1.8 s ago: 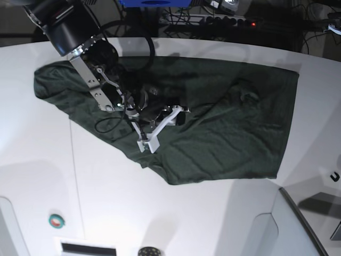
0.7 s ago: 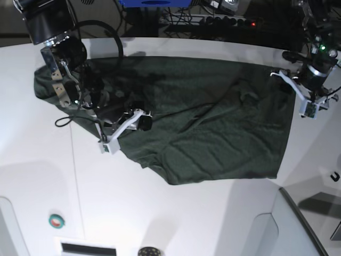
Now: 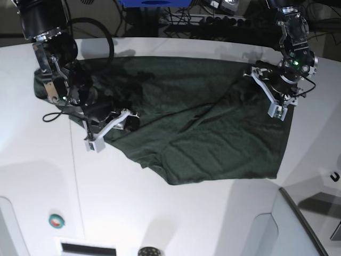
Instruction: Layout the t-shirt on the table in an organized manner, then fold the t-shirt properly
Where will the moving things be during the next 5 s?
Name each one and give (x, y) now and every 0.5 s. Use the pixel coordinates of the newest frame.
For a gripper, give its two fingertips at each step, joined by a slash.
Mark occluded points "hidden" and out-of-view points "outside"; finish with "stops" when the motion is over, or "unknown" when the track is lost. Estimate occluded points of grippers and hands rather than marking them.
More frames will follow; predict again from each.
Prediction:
robot's left gripper: (271, 105)/(251, 99) (264, 102)/(263, 102) (297, 105)/(296, 105) (300, 126)/(300, 126) (296, 132)/(296, 132) (295, 129)/(294, 129) (292, 110)/(291, 110) (298, 91)/(297, 91) stops
robot's right gripper: (139, 129)/(129, 127) (140, 127)/(130, 126) (183, 85)/(173, 90) (169, 113)/(159, 115) (153, 141)/(142, 141) (176, 146)/(166, 149) (189, 135)/(179, 142) (193, 140)/(183, 146) (181, 138)/(177, 141) (185, 146)/(183, 147) (182, 143)/(182, 144)

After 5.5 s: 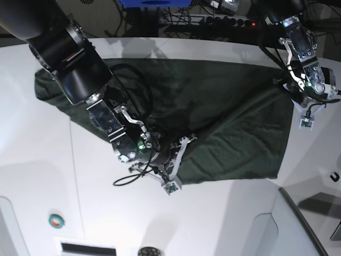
robot's left gripper: (303, 91)/(302, 91) (302, 95)/(301, 95) (303, 111)/(302, 112) (297, 118)/(296, 118) (310, 124)/(298, 132) (315, 108)/(292, 108) (275, 121)/(275, 120) (249, 140)/(244, 126) (245, 134)/(240, 116) (230, 132)/(225, 115) (236, 141)/(229, 125)
robot's right gripper: (181, 163)/(180, 163) (170, 173)/(170, 173) (171, 166)/(171, 166) (170, 174)/(170, 174) (182, 180)/(169, 183) (161, 135)/(150, 139) (133, 133)/(123, 136) (133, 120)/(123, 123) stops

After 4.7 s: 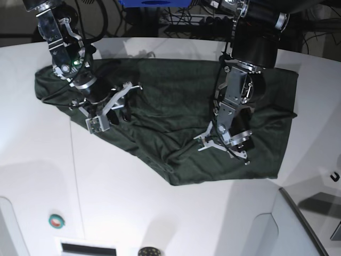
robot's left gripper: (235, 140)/(229, 123) (232, 134)/(227, 121) (226, 130)/(223, 123) (226, 126)/(224, 120) (233, 128)/(230, 122) (232, 132)/(232, 131) (234, 141)/(234, 140) (240, 154)/(240, 153) (244, 163)/(237, 146) (303, 115)/(303, 115) (325, 57)/(325, 57)
robot's right gripper: (133, 121)/(124, 123) (133, 122)/(123, 125) (133, 123)/(124, 125) (133, 123)/(124, 125) (133, 123)/(124, 125) (133, 124)/(123, 127) (133, 125)/(123, 127) (133, 126)/(123, 128) (134, 128)/(124, 130) (178, 134)/(169, 139) (204, 152)/(193, 161)

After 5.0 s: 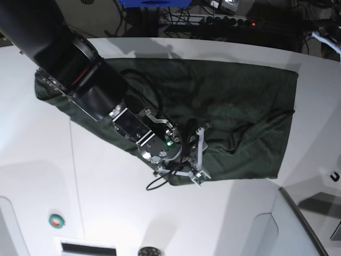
dark green t-shirt: (184, 113) (184, 113) (184, 113) (178, 118) (178, 121) (178, 118) (177, 116) stops
robot's left gripper: (325, 57)/(325, 57) (321, 68)/(321, 68) (302, 96)/(302, 96) (287, 87)/(287, 87) (288, 85)/(288, 85) (294, 99)/(294, 99) (284, 96)/(284, 96) (294, 102)/(294, 102) (294, 99)/(294, 99) (293, 96)/(293, 96) (291, 91)/(291, 91)
robot's right gripper: (204, 152)/(193, 161) (177, 167)/(164, 175) (137, 156)/(137, 157) (102, 155)/(101, 155) (106, 154)/(106, 154) (91, 126)/(91, 126) (81, 93)/(81, 93) (91, 121)/(81, 122) (109, 106)/(96, 111) (102, 107)/(89, 112) (104, 113)/(103, 113)

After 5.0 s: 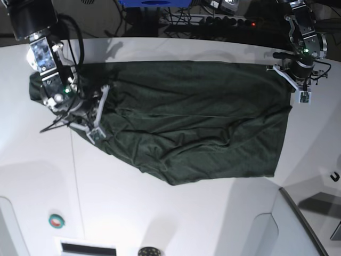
dark green t-shirt: (177, 115) (175, 115) (170, 117) (168, 118) (168, 118) (168, 118) (168, 118) (170, 116) (172, 114) (173, 113) (175, 112)
robot's left gripper: (291, 91)/(291, 91) (299, 90)/(299, 90) (305, 86)/(305, 86) (310, 82)/(310, 82) (309, 92)/(309, 92) (288, 93)/(288, 93) (289, 83)/(289, 83) (292, 76)/(292, 76) (294, 90)/(294, 90) (288, 82)/(288, 82) (291, 77)/(291, 77)
robot's right gripper: (104, 113)/(103, 113) (86, 145)/(86, 145) (75, 164)/(74, 164) (67, 173)/(64, 174) (65, 177)/(49, 178) (69, 166)/(68, 166) (60, 163)/(60, 163) (61, 165)/(60, 165) (79, 174)/(78, 174) (141, 175)/(140, 175) (155, 169)/(154, 170)

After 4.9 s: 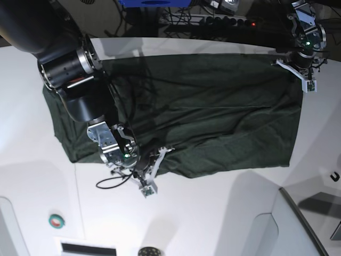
robot's left gripper: (291, 77)/(291, 77) (293, 77)/(293, 77) (294, 76)/(294, 76) (294, 76)/(294, 76) (296, 76)/(295, 76) (296, 76)/(296, 76) (296, 76)/(296, 76) (298, 75)/(298, 75) (308, 89)/(308, 89) (311, 117)/(296, 115) (297, 121)/(285, 109)
robot's right gripper: (158, 172)/(157, 172) (138, 170)/(137, 170) (117, 179)/(116, 179) (159, 170)/(159, 170) (136, 169)/(135, 169) (131, 177)/(131, 177) (150, 166)/(149, 166) (139, 180)/(138, 180) (164, 171)/(163, 171) (142, 150)/(141, 151) (142, 142)/(142, 142)

